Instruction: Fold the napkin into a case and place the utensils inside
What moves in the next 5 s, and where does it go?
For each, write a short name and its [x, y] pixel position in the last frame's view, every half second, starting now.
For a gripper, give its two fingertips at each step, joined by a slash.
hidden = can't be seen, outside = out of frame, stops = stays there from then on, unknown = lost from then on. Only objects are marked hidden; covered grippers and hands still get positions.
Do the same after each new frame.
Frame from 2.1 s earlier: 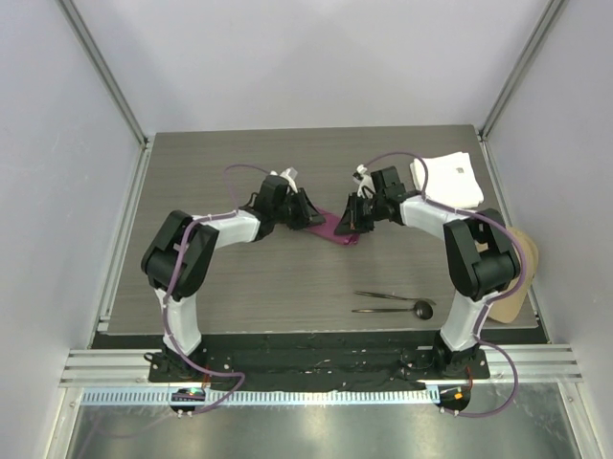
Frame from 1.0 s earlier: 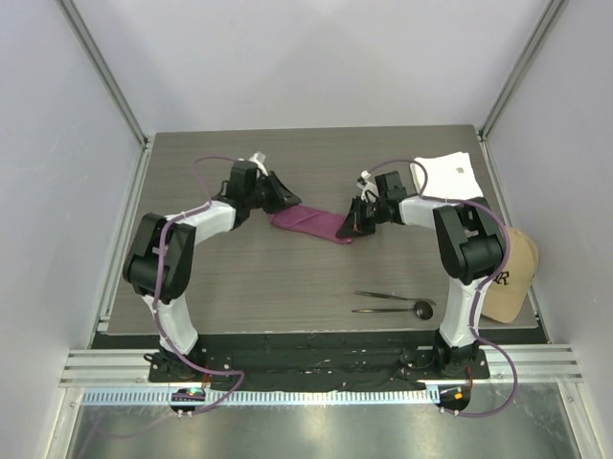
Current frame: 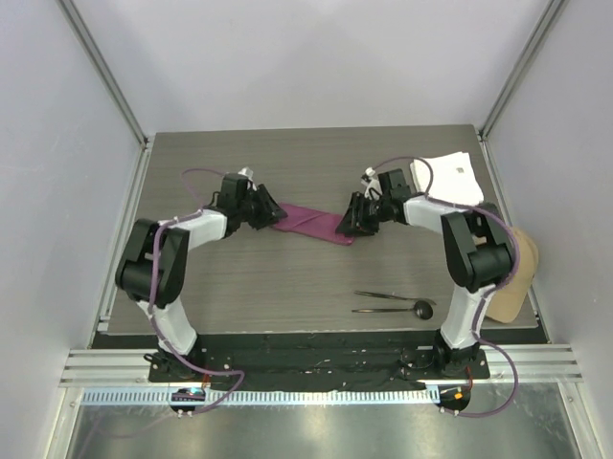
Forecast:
dark metal spoon: [397, 310] [397, 310] [397, 310] [396, 307] [390, 306] [384, 298] [381, 283] [379, 271] [374, 265] [348, 252] [334, 250]
robot's left gripper: [279, 220]/[287, 215] [347, 258]/[357, 265] [393, 295]/[399, 309] [397, 304]/[401, 315] [401, 307]/[401, 307] [380, 281]/[380, 281] [385, 268]/[385, 268] [359, 255]/[376, 265] [363, 273]/[374, 284] [335, 259]/[336, 259] [329, 282]/[330, 281]
robot's right gripper: [337, 231]/[346, 234] [397, 222]/[423, 239] [437, 220]/[468, 241] [430, 220]/[460, 241] [424, 229]/[454, 248] [403, 247]/[427, 265] [375, 249]/[388, 261] [376, 245]/[379, 248] [375, 244]/[377, 248] [364, 226]/[384, 234] [349, 235]/[361, 228]

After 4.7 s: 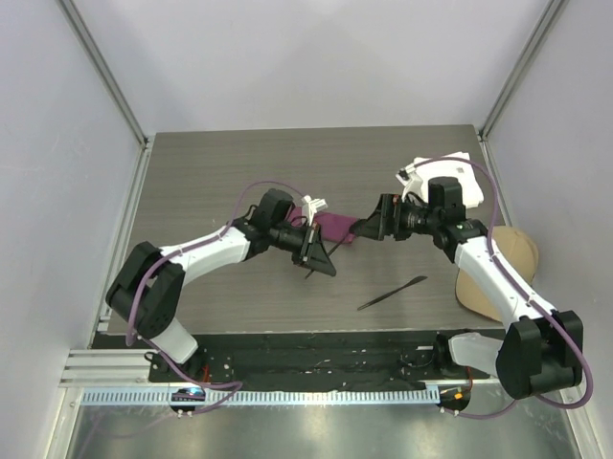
dark metal spoon: [336, 248] [332, 251] [329, 255] [326, 256] [330, 250] [343, 238] [349, 229] [348, 225] [346, 227] stops
robot's left gripper: [335, 272]/[335, 272] [329, 279]/[329, 279] [327, 282]/[327, 281] [325, 286]/[326, 285] [304, 242]/[313, 238] [284, 212]/[284, 212] [282, 216]/[282, 216] stops
robot's right gripper: [356, 231]/[373, 230] [346, 241]/[354, 234] [349, 239]/[356, 232] [350, 237]/[353, 233] [356, 235]/[357, 235] [376, 246]/[377, 246] [378, 238]/[378, 238] [375, 230]/[376, 230] [375, 234]/[375, 234] [373, 234]/[373, 234] [370, 228]/[370, 229]

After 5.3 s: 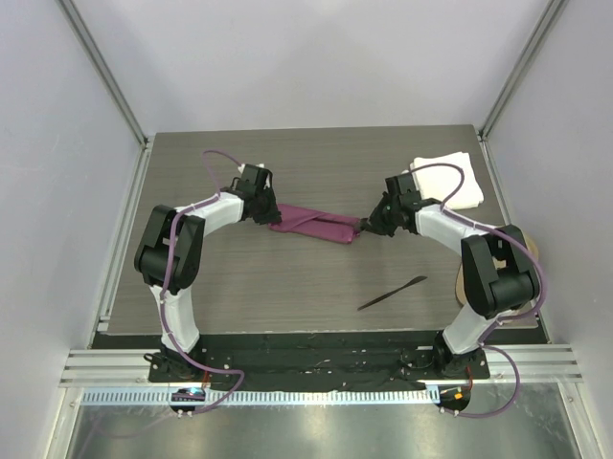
dark metal spoon: [338, 223] [333, 221] [327, 219] [323, 217] [322, 215] [320, 211] stops
robot's left gripper: [280, 219]/[280, 219] [279, 219]/[279, 219] [279, 219]/[279, 219] [279, 220]/[279, 220] [271, 218]/[271, 218] [271, 225]/[271, 225] [270, 225]/[270, 225] [269, 218]/[279, 217] [362, 271]/[374, 282] [368, 292]/[380, 306] [367, 298]/[372, 304]
robot's right gripper: [364, 228]/[364, 228] [354, 223]/[354, 223] [351, 217]/[359, 222] [356, 221]/[356, 221] [355, 219]/[355, 219] [350, 212]/[350, 212] [347, 208]/[347, 208] [356, 199]/[376, 205] [420, 236]/[446, 251] [432, 246]/[459, 264] [423, 267]/[446, 283]

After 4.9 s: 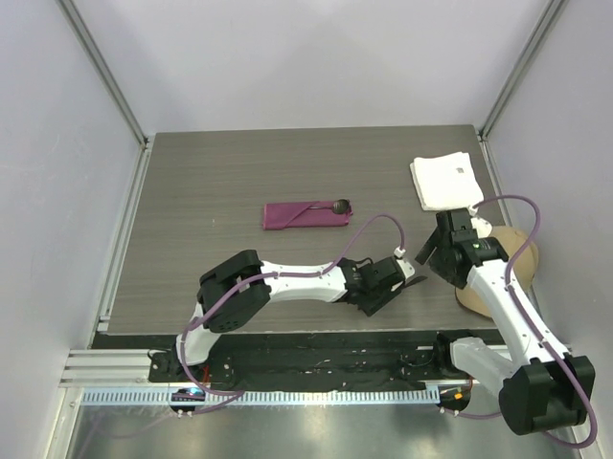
dark metal knife: [393, 293] [391, 289] [387, 285] [382, 281] [381, 279] [380, 275] [365, 273] [339, 268] [329, 268] [327, 268] [328, 262]
robot's left gripper: [365, 296]/[374, 307] [369, 300]/[370, 301] [368, 298]/[369, 299] [371, 300]/[371, 300] [367, 297]/[369, 299] [361, 288]/[373, 294] [365, 290]/[366, 290] [327, 278]/[328, 279] [315, 284]/[315, 285] [315, 285]/[316, 286] [289, 241]/[304, 250]
robot's right gripper: [424, 263]/[448, 279] [412, 273]/[429, 287] [387, 276]/[396, 286] [380, 274]/[386, 281] [381, 276]/[381, 277] [381, 276]/[382, 276] [374, 265]/[382, 270] [362, 244]/[371, 246] [355, 249]/[361, 250] [353, 248]/[355, 248] [354, 243]/[354, 243]

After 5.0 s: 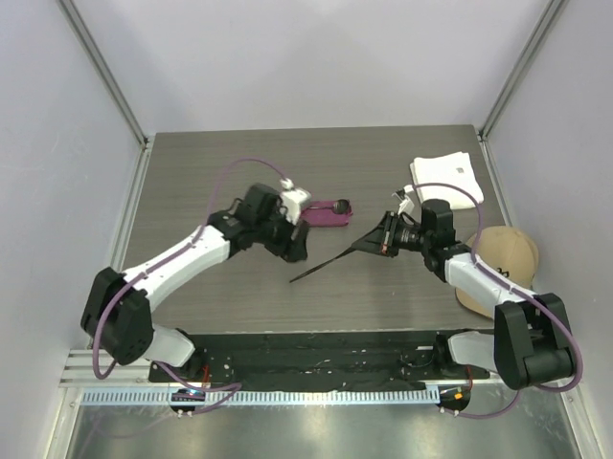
dark metal knife: [328, 263] [333, 226] [342, 209] [337, 211] [328, 212] [315, 214] [309, 217] stops
robot's left gripper: [293, 246]/[308, 257] [273, 220]/[274, 220] [275, 212]/[275, 212] [273, 215]/[273, 215] [273, 218]/[273, 218] [274, 218]/[274, 218] [273, 217]/[273, 217] [254, 211]/[258, 210] [253, 220]/[259, 218] [257, 226]/[259, 225] [258, 226]/[260, 225]
robot's right gripper: [354, 245]/[354, 245] [359, 209]/[359, 209] [365, 203]/[365, 203] [359, 207]/[359, 207] [347, 208]/[347, 208] [336, 208]/[336, 208] [331, 214]/[334, 217] [332, 214]/[337, 218] [330, 215]/[337, 218] [325, 216]/[335, 218] [321, 218]/[333, 219]

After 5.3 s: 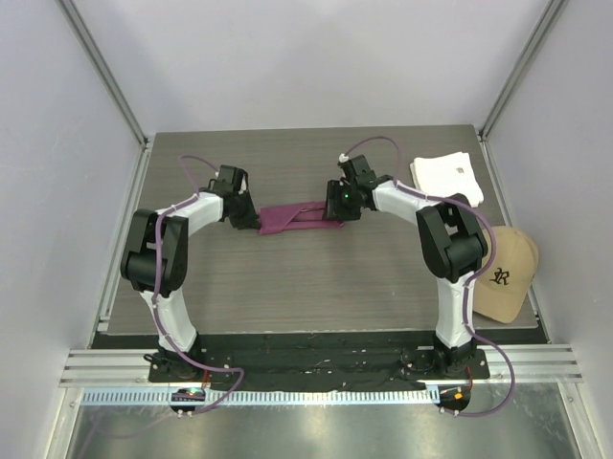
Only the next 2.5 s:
robot's left gripper: [257, 226]/[260, 225] [258, 208]/[261, 207] [271, 208]/[272, 208] [271, 210]/[271, 210] [271, 211]/[271, 211] [263, 207]/[273, 203]
robot's right gripper: [325, 217]/[339, 219] [338, 204]/[353, 206] [343, 202]/[348, 203] [343, 204]/[348, 205] [337, 204]/[342, 205] [333, 205]/[357, 205]

